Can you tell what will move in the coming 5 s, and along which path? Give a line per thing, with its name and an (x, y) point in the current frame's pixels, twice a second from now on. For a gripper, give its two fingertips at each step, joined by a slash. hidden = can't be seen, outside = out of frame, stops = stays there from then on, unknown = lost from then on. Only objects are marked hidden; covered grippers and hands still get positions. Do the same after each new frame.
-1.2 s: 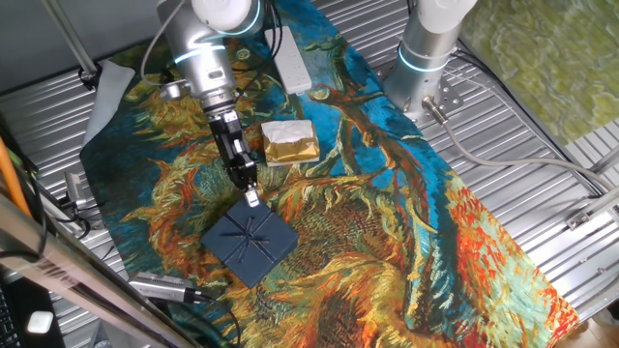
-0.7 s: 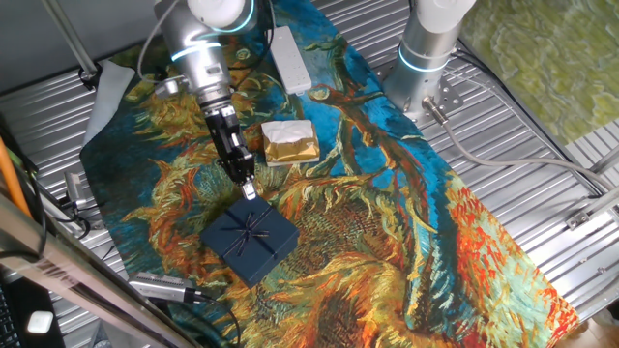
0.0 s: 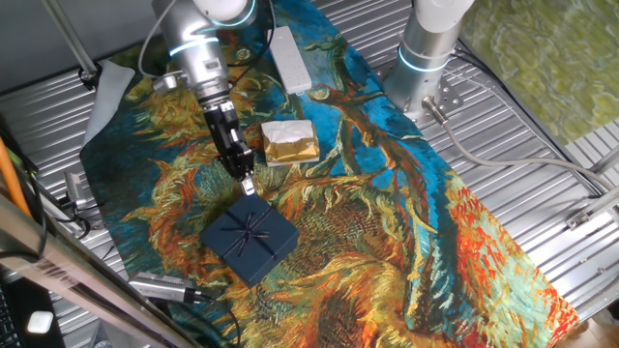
gripper: (251, 193)/(251, 193) (252, 188)/(252, 188) (252, 184)/(252, 184) (240, 207)/(240, 207) (238, 216)/(238, 216) (236, 218)/(236, 218) (235, 216)/(235, 216) (243, 209)/(243, 209) (247, 202)/(247, 202) (251, 197)/(251, 197) (253, 198)/(253, 198)

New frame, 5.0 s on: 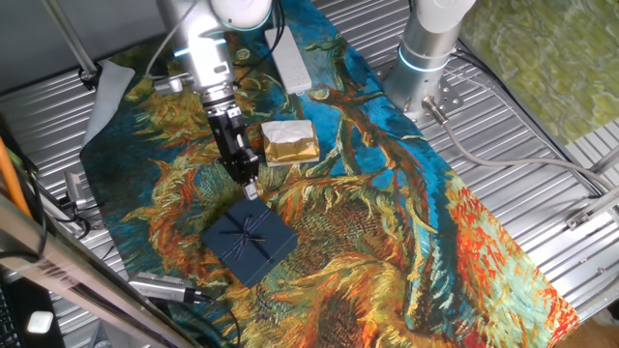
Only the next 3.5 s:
gripper: (253, 198)/(253, 198) (247, 202)/(247, 202) (254, 201)/(254, 201) (258, 200)/(258, 200) (258, 201)/(258, 201) (260, 195)/(260, 195) (263, 196)/(263, 196) (266, 201)/(259, 198)

